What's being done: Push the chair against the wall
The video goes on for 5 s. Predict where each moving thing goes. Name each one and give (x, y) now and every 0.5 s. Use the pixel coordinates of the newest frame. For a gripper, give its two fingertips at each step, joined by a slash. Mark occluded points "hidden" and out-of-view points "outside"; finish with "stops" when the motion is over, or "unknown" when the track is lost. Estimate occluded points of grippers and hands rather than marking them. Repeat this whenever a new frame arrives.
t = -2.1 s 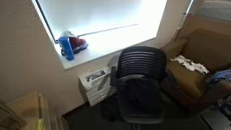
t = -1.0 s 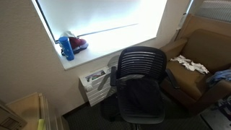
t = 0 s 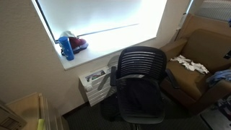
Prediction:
gripper: outside/(226, 57) (214, 54)/(204, 62) (210, 58)/(200, 66) (200, 57)/(189, 62) (182, 59)/(172, 64) (178, 57)/(169, 62) (174, 61)/(165, 66) (167, 61)/(159, 67) (167, 62)/(159, 67) (163, 62)/(155, 67) (162, 58)/(154, 61)

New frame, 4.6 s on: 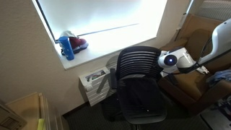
black office chair: (140, 86) (140, 86) (140, 85) (141, 84) (141, 83) stops
gripper: (162, 62)/(154, 66) (162, 57)/(154, 60) (163, 57)/(154, 59) (166, 55)/(157, 56) (178, 42)/(168, 42) (174, 43)/(164, 44) (166, 43)/(157, 44) (163, 46)/(153, 47) (156, 54)/(148, 56) (154, 51)/(145, 53) (154, 51)/(146, 52)

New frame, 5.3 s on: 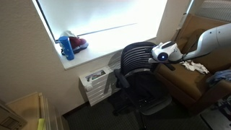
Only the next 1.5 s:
gripper: (155, 49)/(147, 50) (164, 42)/(155, 42) (171, 41)/(162, 40) (166, 36)/(157, 35)

